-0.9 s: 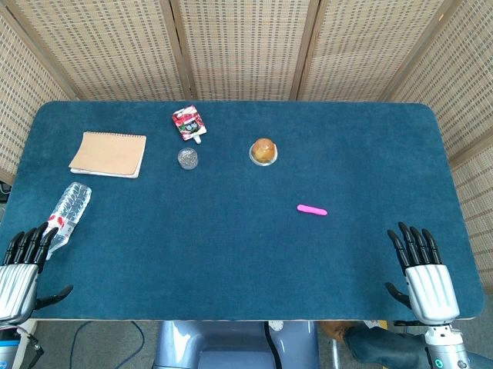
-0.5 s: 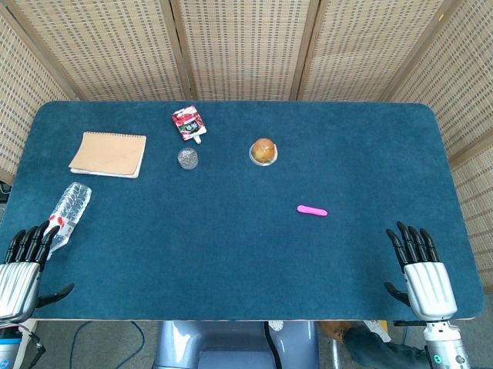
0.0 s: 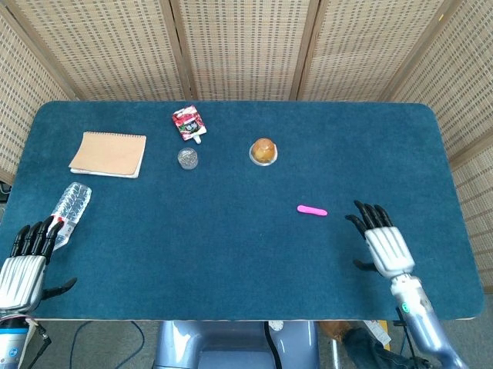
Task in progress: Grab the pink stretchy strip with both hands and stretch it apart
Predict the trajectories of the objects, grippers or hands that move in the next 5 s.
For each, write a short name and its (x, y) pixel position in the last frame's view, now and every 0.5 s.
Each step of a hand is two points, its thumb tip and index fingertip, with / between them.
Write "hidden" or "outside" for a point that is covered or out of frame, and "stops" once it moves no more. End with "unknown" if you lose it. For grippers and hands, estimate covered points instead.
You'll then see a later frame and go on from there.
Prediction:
pink stretchy strip: (312, 210) (312, 210) (312, 210) (312, 210) (313, 211) (313, 211) (311, 211) (298, 211) (277, 207) (262, 205) (253, 209)
left hand: (76, 279)/(62, 222) (75, 276)/(62, 220) (76, 275)/(63, 220) (76, 275)/(64, 220) (76, 276)/(63, 220) (75, 275)/(63, 221) (77, 275)/(65, 220) (85, 267)/(73, 211) (139, 237)/(144, 197) (192, 219)/(199, 195) (228, 213)/(233, 198)
right hand: (354, 261)/(346, 217) (329, 229)/(324, 203) (320, 220)/(318, 205) (317, 217)/(316, 207) (318, 217)/(317, 208) (319, 218)/(318, 208) (317, 215)/(316, 208) (306, 215)/(304, 208) (285, 211)/(283, 204) (270, 209)/(268, 202) (261, 212)/(259, 205)

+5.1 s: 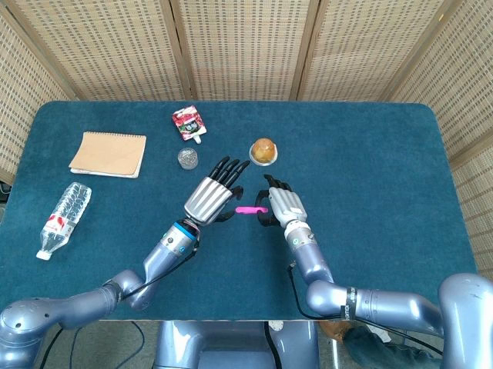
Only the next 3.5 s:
pink stretchy strip: (251, 210) (254, 210) (257, 211) (257, 212) (256, 210) (254, 201) (256, 190) (321, 204)
left hand: (234, 212)/(240, 198) (244, 214)/(247, 206) (246, 214)/(249, 208) (247, 216)/(250, 210) (242, 214)/(244, 208) (226, 202)/(225, 196) (184, 178)/(184, 171) (112, 154)/(111, 147)
right hand: (260, 213)/(257, 206) (262, 213)/(260, 207) (264, 214)/(263, 208) (265, 214)/(263, 208) (268, 214)/(267, 207) (285, 208)/(283, 201) (314, 204)/(312, 199) (357, 203)/(355, 198)

